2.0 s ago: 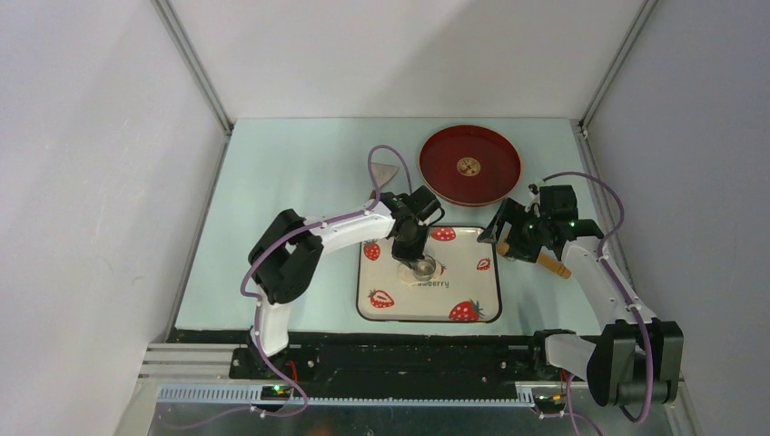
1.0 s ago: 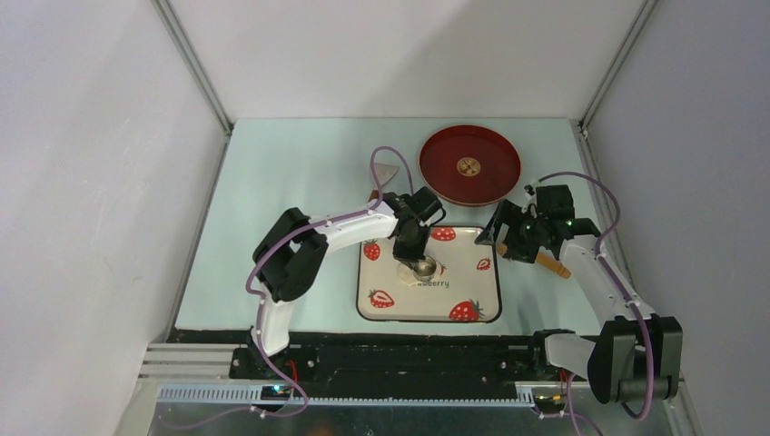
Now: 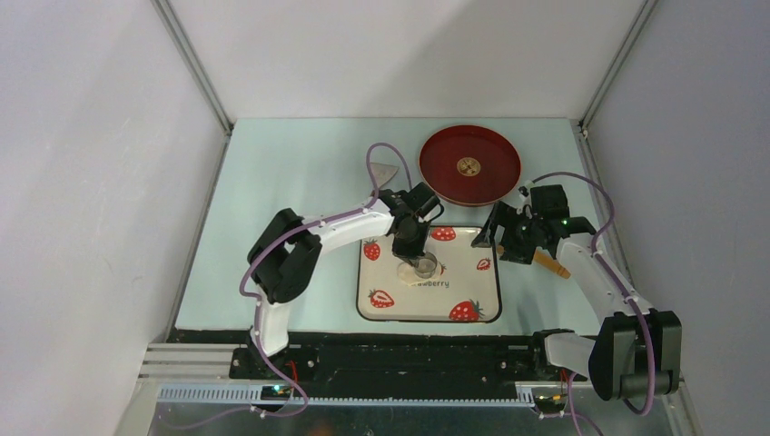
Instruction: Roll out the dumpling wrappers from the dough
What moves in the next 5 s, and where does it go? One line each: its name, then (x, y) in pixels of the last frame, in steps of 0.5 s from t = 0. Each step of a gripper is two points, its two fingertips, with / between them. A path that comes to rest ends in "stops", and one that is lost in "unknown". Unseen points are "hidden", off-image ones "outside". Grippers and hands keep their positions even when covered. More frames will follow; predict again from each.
robot's left gripper: (416, 264)/(416, 264) (416, 264)/(416, 264) (415, 266)/(415, 266) (405, 264)/(422, 267) (407, 249)/(419, 250) (404, 264)/(413, 263) (413, 257)/(418, 256) (414, 259)/(417, 258) stops
robot's right gripper: (473, 244)/(499, 256) (472, 245)/(498, 257) (472, 245)/(498, 257) (471, 246)/(497, 258) (466, 248)/(490, 259) (431, 253)/(448, 259) (433, 260)/(442, 264) (432, 264)/(439, 267) stops

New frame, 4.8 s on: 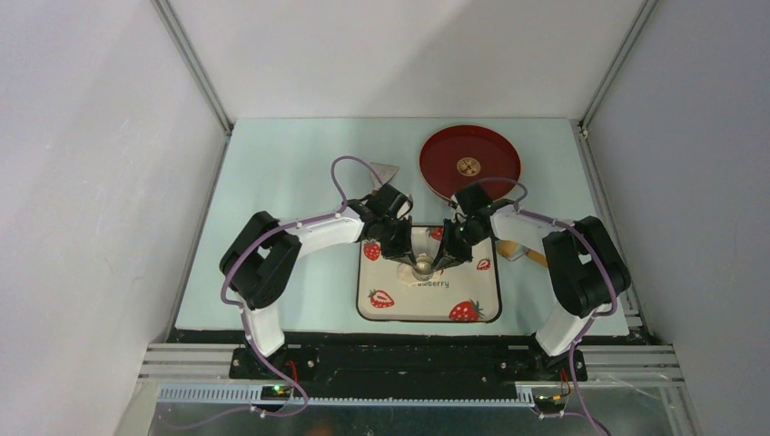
robot's left gripper: (415, 264)/(415, 264) (415, 264)/(415, 264) (414, 265)/(414, 265) (414, 265)/(414, 265) (415, 266)/(415, 266) (415, 267)/(415, 267) (415, 268)/(415, 268) (415, 266)/(415, 266) (410, 266)/(413, 266) (405, 263)/(414, 262) (390, 253)/(404, 249)
robot's right gripper: (433, 268)/(434, 268) (433, 269)/(433, 269) (433, 269)/(433, 269) (432, 270)/(433, 270) (432, 270)/(433, 270) (433, 272)/(433, 273) (433, 274)/(433, 274) (433, 272)/(433, 272) (432, 270)/(436, 272) (428, 264)/(446, 271) (429, 246)/(453, 256)

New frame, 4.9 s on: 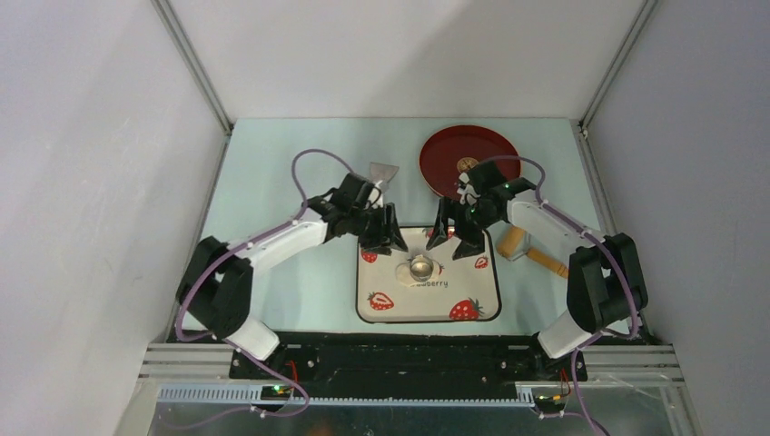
robot's left gripper: (392, 252)/(406, 249) (390, 274)/(398, 269) (399, 278)/(403, 276) (403, 275)/(403, 275) (407, 264)/(407, 264) (398, 271)/(405, 268) (402, 273)/(408, 270) (406, 272)/(406, 271) (407, 267)/(407, 267) (410, 266)/(410, 266) (402, 273)/(410, 270)
robot's right gripper: (429, 247)/(452, 256) (444, 248)/(466, 260) (446, 250)/(468, 261) (444, 251)/(466, 262) (443, 255)/(465, 266) (443, 256)/(465, 266) (443, 256)/(465, 266) (443, 256)/(465, 266) (442, 262)/(465, 271) stops

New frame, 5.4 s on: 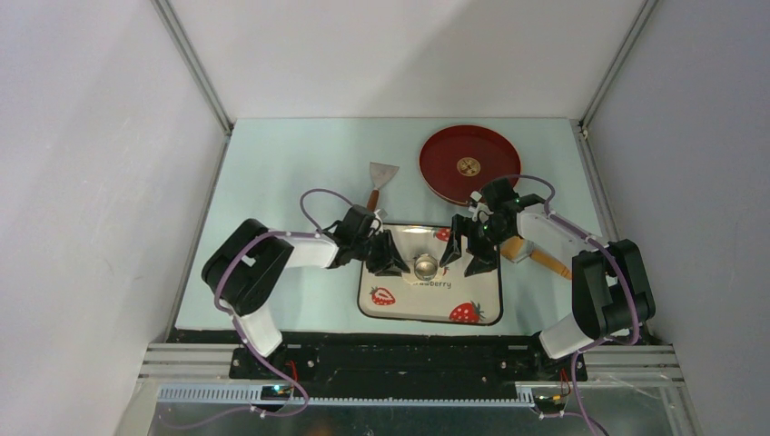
large dough strip: (414, 272) (414, 272) (415, 270) (415, 269) (414, 271) (412, 271) (414, 259) (417, 247) (412, 242) (386, 249) (384, 251)
robot's left gripper: (404, 273)/(409, 271) (409, 271)/(409, 271) (410, 268)/(410, 268) (411, 266)/(411, 266) (408, 271)/(408, 271) (404, 272)/(404, 272) (402, 246)/(402, 246) (414, 233)/(414, 233) (408, 230)/(409, 230) (376, 247)/(387, 245) (365, 243)/(383, 245)
robot's right gripper: (441, 264)/(464, 273) (446, 272)/(469, 281) (451, 278)/(475, 287) (449, 278)/(474, 289) (448, 279)/(472, 289) (447, 279)/(472, 290) (446, 280)/(471, 290) (447, 279)/(472, 289) (456, 271)/(481, 281) stops

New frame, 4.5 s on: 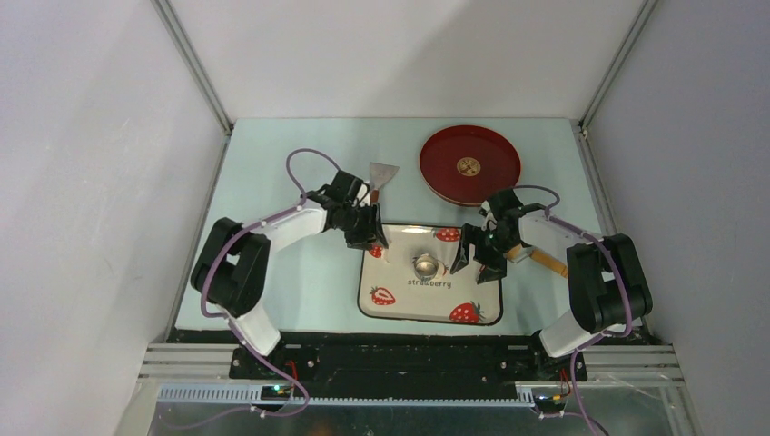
large dough strip: (384, 249) (384, 251) (384, 253) (384, 254) (382, 243) (374, 243) (370, 238) (368, 238) stops
robot's left gripper: (374, 248)/(387, 246) (364, 244)/(382, 246) (369, 248)/(392, 253) (366, 252)/(390, 260) (360, 245)/(385, 254) (359, 248)/(382, 242) (362, 241)/(380, 228) (361, 244)/(377, 229) (362, 242)/(377, 226) (357, 240)/(371, 224) (338, 241)/(355, 226)
robot's right gripper: (452, 271)/(476, 281) (452, 271)/(476, 280) (451, 272)/(475, 281) (451, 272)/(476, 281) (450, 268)/(476, 278) (422, 249)/(445, 250) (379, 254)/(399, 250) (368, 235)/(385, 231) (374, 236)/(381, 234) (377, 239)/(379, 238) (364, 250)/(384, 244)

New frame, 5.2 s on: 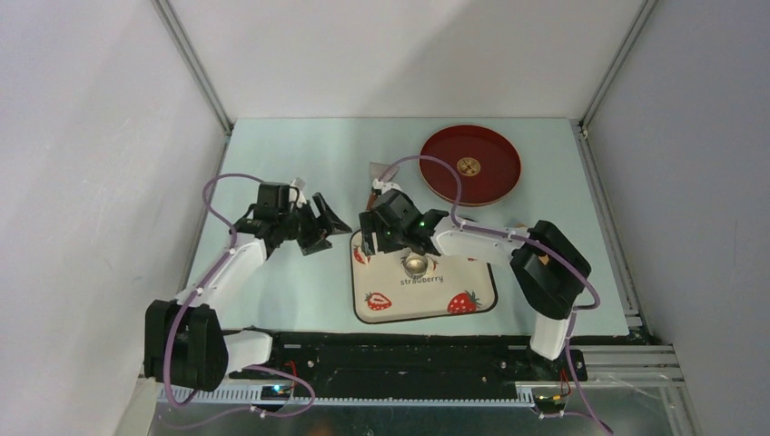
small dough scrap: (431, 264) (431, 264) (431, 264) (432, 264) (433, 264) (433, 264) (433, 264) (432, 256) (435, 250) (411, 227) (389, 249)
robot's left gripper: (331, 244)/(349, 230) (328, 268)/(341, 259) (342, 276)/(355, 270) (354, 265)/(358, 264) (357, 262)/(360, 261) (357, 262)/(360, 261) (358, 262)/(360, 261) (359, 262)/(360, 261) (356, 262)/(364, 260) (332, 234)/(356, 228) (321, 246)/(345, 238)
robot's right gripper: (363, 248)/(388, 242) (366, 256)/(396, 246) (378, 240)/(409, 235) (444, 227)/(469, 233) (442, 257)/(451, 262) (433, 263)/(438, 266) (433, 264)/(433, 264) (434, 254)/(434, 254) (441, 250)/(441, 250) (407, 219)/(407, 219) (376, 253)/(395, 250)

